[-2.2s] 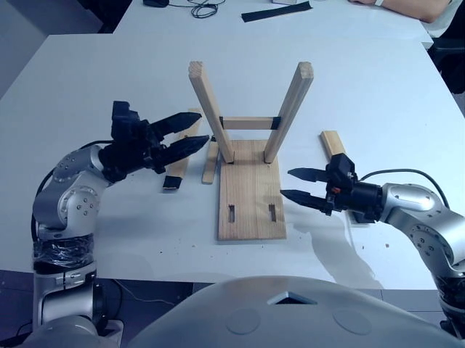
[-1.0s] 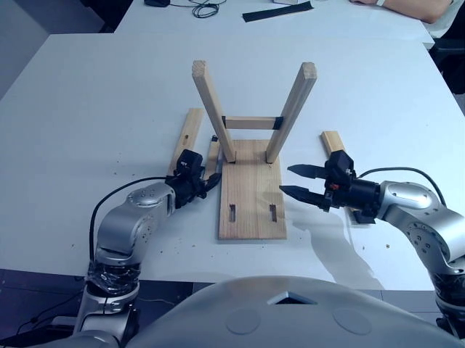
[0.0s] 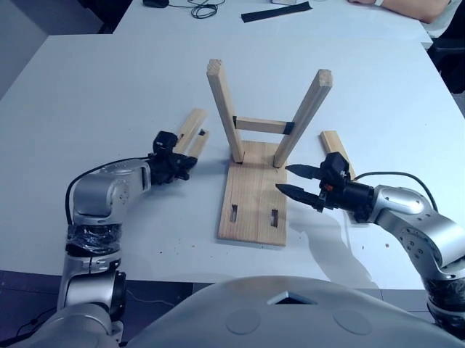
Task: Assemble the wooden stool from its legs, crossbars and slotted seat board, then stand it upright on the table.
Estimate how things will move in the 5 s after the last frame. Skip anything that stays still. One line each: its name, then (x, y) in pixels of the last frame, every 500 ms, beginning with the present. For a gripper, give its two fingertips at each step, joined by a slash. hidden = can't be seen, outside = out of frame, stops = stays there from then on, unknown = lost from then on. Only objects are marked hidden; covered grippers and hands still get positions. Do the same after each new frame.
short wooden crossbar: (195, 150) (237, 105) (275, 79) (298, 119) (304, 115) (306, 114) (320, 116) (378, 128) (373, 152) (350, 175) (347, 163)
slotted wooden leg with black tip: (347, 177) (347, 177) (347, 177) (347, 177) (347, 177) (347, 177) (347, 177) (347, 177) (343, 178) (327, 182) (325, 181)
left gripper: (187, 156)/(198, 159) (219, 126)/(225, 139) (250, 109)/(253, 129) (272, 133)/(276, 152) (278, 130)/(282, 148) (272, 136)/(278, 156) (261, 146)/(270, 169) (245, 163)/(252, 183) (242, 159)/(250, 179) (240, 155)/(249, 175) (240, 152)/(249, 173)
right gripper: (285, 167)/(275, 185) (313, 106)/(315, 128) (329, 60)/(343, 87) (297, 76)/(323, 104) (284, 88)/(301, 112) (284, 90)/(293, 108) (301, 93)/(303, 106) (363, 115)/(360, 128) (361, 141)/(356, 152) (336, 163)/(333, 175) (335, 150)/(332, 162)

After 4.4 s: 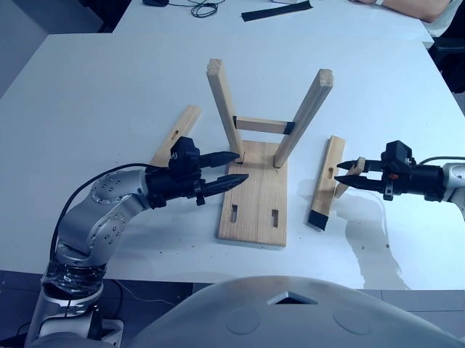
short wooden crossbar: (350, 177) (347, 165) (345, 156) (342, 157) stops
left gripper: (240, 155)/(249, 175) (240, 153)/(249, 173) (240, 151)/(249, 171) (241, 149)/(250, 170) (241, 149)/(249, 169) (242, 149)/(250, 169) (242, 147)/(250, 168) stops
right gripper: (336, 166)/(333, 178) (335, 153)/(332, 164) (334, 143)/(330, 154) (330, 145)/(327, 156) (329, 147)/(325, 158) (328, 149)/(325, 160) (334, 147)/(330, 159) (341, 143)/(337, 158) (348, 140)/(343, 156) (339, 126)/(334, 144) (327, 110)/(321, 128)

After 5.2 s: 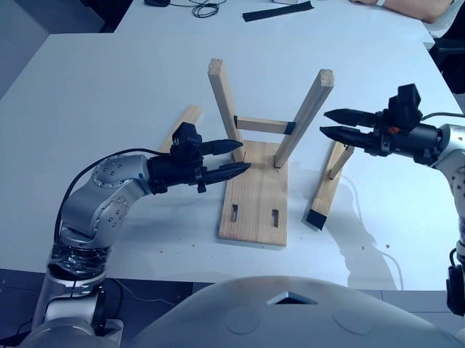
slotted wooden leg with black tip: (328, 183) (328, 183) (328, 183) (328, 183) (328, 183) (328, 183) (328, 183) (331, 176) (333, 173) stops
left gripper: (243, 144)/(251, 165) (244, 145)/(252, 165) (246, 145)/(254, 166) (245, 143)/(254, 164) (245, 143)/(254, 163) (243, 146)/(252, 166) (243, 148)/(252, 168) (243, 150)/(253, 170) (243, 150)/(253, 169) (234, 148)/(246, 166) (229, 147)/(241, 164)
right gripper: (323, 114)/(320, 129) (321, 123)/(320, 127) (314, 111)/(311, 116) (310, 107)/(308, 111) (313, 117)/(312, 121) (331, 85)/(329, 95) (305, 178)/(303, 192) (312, 196)/(310, 211) (331, 189)/(328, 205) (349, 176)/(337, 195) (352, 171)/(334, 192)

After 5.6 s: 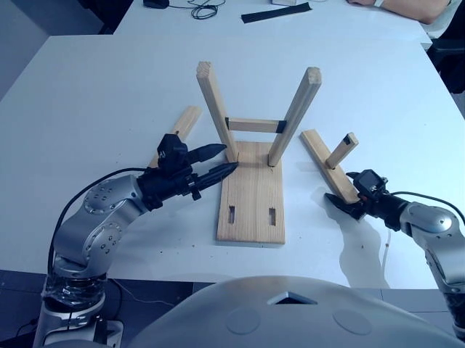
short wooden crossbar: (342, 151) (346, 147) (366, 108) (398, 32) (380, 17) (375, 41) (373, 74) (362, 96) (356, 103) (350, 101) (295, 50)
slotted wooden leg with black tip: (334, 173) (336, 167) (350, 129) (359, 55) (312, 49) (281, 72) (269, 89) (257, 107) (255, 120) (249, 109) (208, 74)
left gripper: (227, 146)/(239, 164) (219, 135)/(232, 151) (186, 108)/(204, 118) (200, 72)/(213, 83) (242, 65)/(253, 82) (271, 76)/(285, 99) (282, 90)/(295, 116) (290, 107)/(300, 137) (290, 120)/(300, 151) (284, 116)/(292, 140) (232, 66)/(242, 87)
right gripper: (345, 173)/(324, 194) (350, 170)/(333, 183) (369, 137)/(350, 144) (377, 66)/(361, 80) (343, 70)/(333, 92) (312, 102)/(306, 129) (301, 125)/(298, 153) (297, 141)/(295, 169) (297, 149)/(295, 177) (295, 160)/(299, 197) (294, 164)/(298, 197)

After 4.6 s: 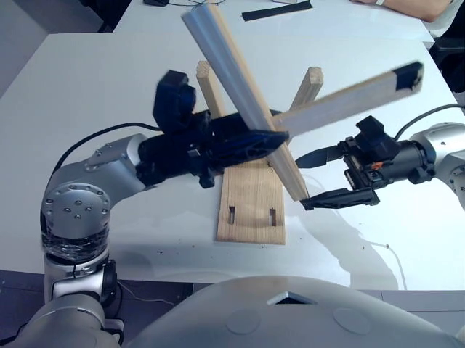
short wooden crossbar: (349, 100) (282, 37) (131, 4) (141, 30) (126, 36) (208, 102) (265, 165) (265, 184) (265, 192) (270, 196) (272, 201)
slotted wooden leg with black tip: (247, 104) (198, 67) (102, 40) (100, 45) (88, 34) (143, 92) (195, 155) (208, 175) (214, 183) (217, 185) (222, 192)
left gripper: (282, 113)/(289, 135) (220, 54)/(230, 75) (93, 10)/(110, 23) (114, 42)/(131, 54) (66, 12)/(82, 18) (151, 83)/(158, 101) (224, 156)/(225, 183) (229, 173)/(230, 198) (232, 179)/(233, 204) (237, 182)/(237, 208) (240, 187)/(240, 212)
right gripper: (294, 162)/(300, 202) (294, 165)/(297, 196) (280, 162)/(277, 191) (280, 154)/(275, 183) (288, 147)/(283, 176) (300, 145)/(294, 172) (306, 145)/(302, 173) (307, 147)/(304, 175) stops

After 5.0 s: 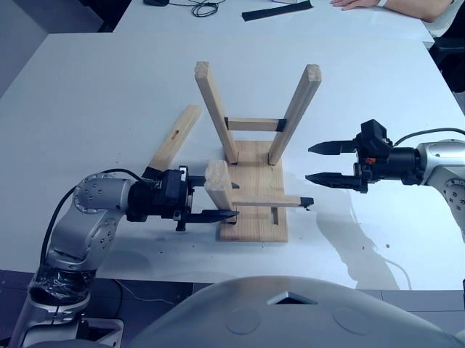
wooden seat board with two attached legs: (254, 161) (248, 153) (245, 148) (245, 145) (245, 142) (246, 141) stops
short wooden crossbar: (272, 201) (267, 197) (262, 191) (259, 184) (256, 180) (255, 179) stops
slotted wooden leg with black tip: (222, 192) (218, 192) (214, 189) (210, 183) (207, 180) (205, 179) stops
left gripper: (240, 187)/(240, 212) (236, 184)/(236, 210) (232, 181)/(233, 206) (229, 176)/(231, 200) (224, 177)/(227, 199) (218, 182)/(224, 202) (213, 187)/(220, 205) (187, 172)/(202, 187) (157, 153)/(180, 163) (151, 146)/(174, 154) (159, 146)/(179, 154)
right gripper: (308, 150)/(305, 178) (307, 151)/(305, 178) (306, 152)/(303, 180) (305, 155)/(301, 182) (304, 156)/(300, 183) (304, 156)/(299, 183) (303, 156)/(298, 183) (310, 157)/(302, 183) (318, 158)/(308, 183) stops

